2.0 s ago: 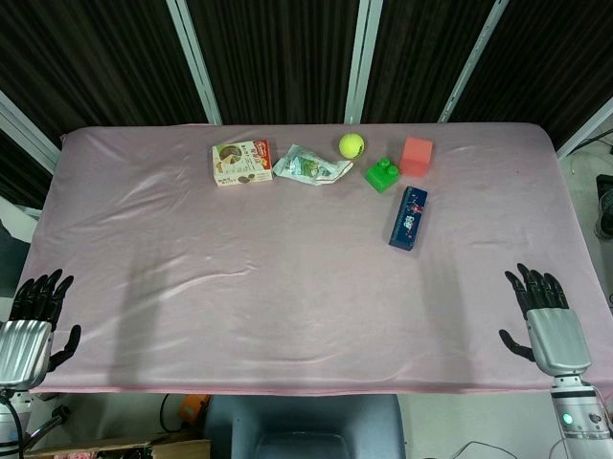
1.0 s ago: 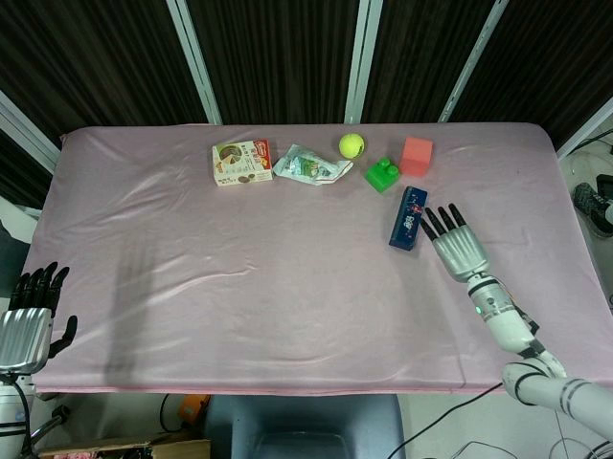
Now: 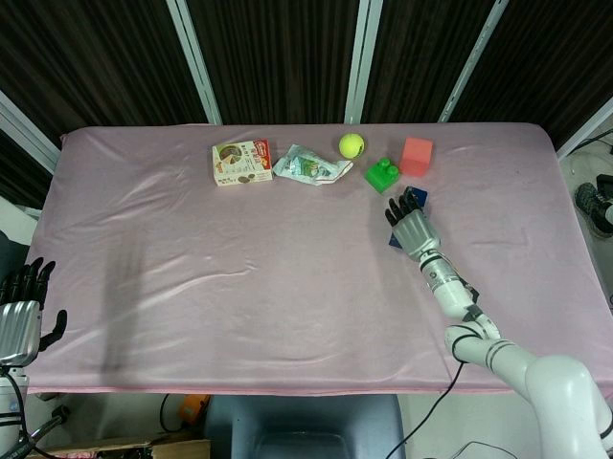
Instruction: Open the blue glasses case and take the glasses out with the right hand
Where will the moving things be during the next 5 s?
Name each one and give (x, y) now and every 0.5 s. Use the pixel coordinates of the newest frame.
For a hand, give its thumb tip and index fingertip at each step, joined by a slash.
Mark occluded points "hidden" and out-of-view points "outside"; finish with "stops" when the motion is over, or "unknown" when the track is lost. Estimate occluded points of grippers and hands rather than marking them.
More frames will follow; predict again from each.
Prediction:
blue glasses case: (408, 218) (409, 222) (394, 234) (373, 240) stops
left robot hand: (62, 312)/(54, 262) (62, 312)/(53, 263) (68, 315)/(61, 266) (72, 318)/(66, 269) (75, 319)/(71, 270) (77, 321)/(74, 272) stops
right robot hand: (396, 230)/(386, 211) (387, 224)/(385, 203) (372, 231)/(376, 212) (350, 232)/(358, 216) (353, 226)/(358, 209) (366, 224)/(367, 201) (379, 215)/(385, 195) (382, 220)/(386, 198) (384, 219)/(388, 198) stops

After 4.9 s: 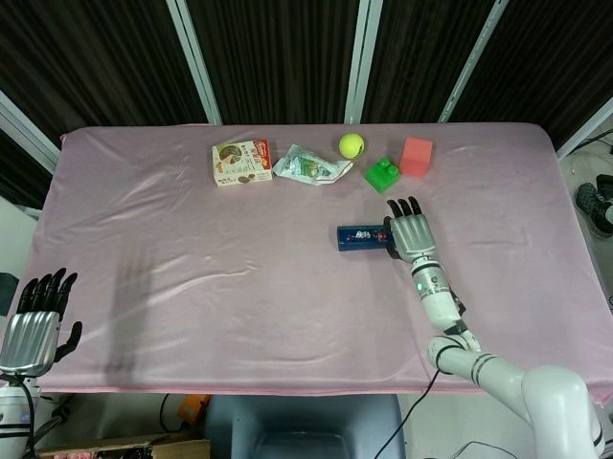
blue glasses case: (371, 237) (370, 236) (367, 231) (366, 229) (366, 229) (362, 231) (349, 241) (354, 268) (377, 280) (388, 273) (388, 273)
round wire-rimmed glasses: hidden hidden (366, 241) (366, 241) (366, 241) (362, 242) (354, 249) (368, 269) (384, 267) (387, 258) (387, 258)
right robot hand: (386, 218)/(388, 201) (385, 213)/(387, 197) (383, 218)/(383, 176) (367, 219)/(367, 182) (349, 225)/(350, 204) (338, 236)/(337, 215) (330, 255)/(326, 234) (375, 284)/(369, 263) (405, 265)/(399, 242) (395, 247)/(387, 222) (393, 237)/(392, 206)

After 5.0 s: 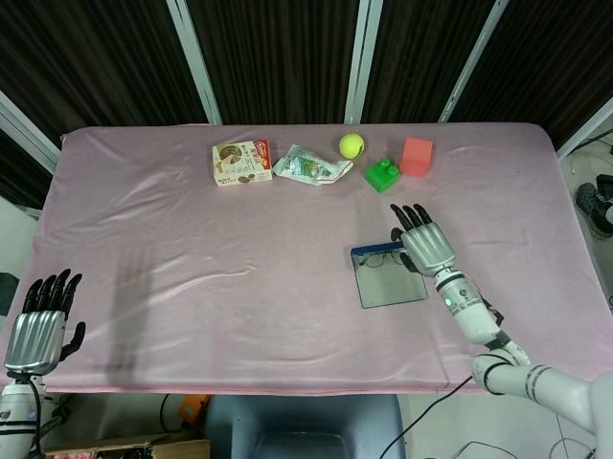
blue glasses case: (388, 273) (388, 273) (388, 273) (388, 273) (387, 273) (378, 261) (377, 260) (397, 245) (418, 247) stops
round wire-rimmed glasses: (387, 258) (387, 258) (387, 258) (387, 258) (386, 257) (378, 248) (383, 279) (386, 287) stops
right robot hand: (393, 237)/(392, 206) (380, 239)/(378, 208) (380, 240)/(378, 206) (381, 240)/(377, 206) (379, 239)/(376, 205) (374, 228)/(372, 194) (373, 227)/(372, 195) (395, 208)/(397, 180) (411, 213)/(415, 189) (380, 239)/(381, 208) (380, 263)/(374, 235)

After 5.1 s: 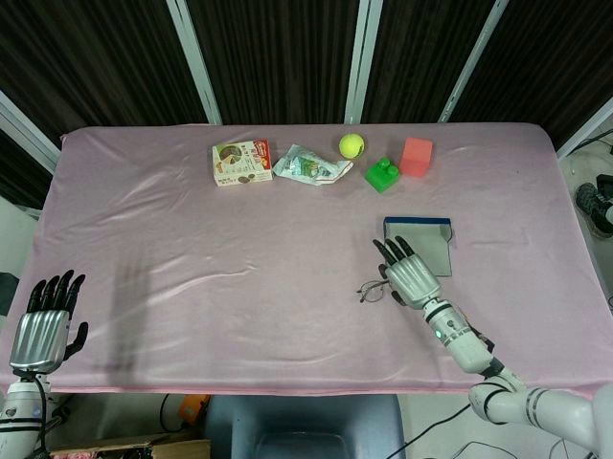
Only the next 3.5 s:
round wire-rimmed glasses: (386, 287) (385, 287) (384, 287) (368, 285) (296, 281) (277, 281) stops
right robot hand: (381, 268)/(374, 241) (374, 267)/(367, 241) (374, 267)/(367, 239) (359, 266)/(352, 239) (287, 264)/(278, 237) (267, 272)/(256, 245) (347, 287)/(333, 247) (444, 304)/(432, 257)

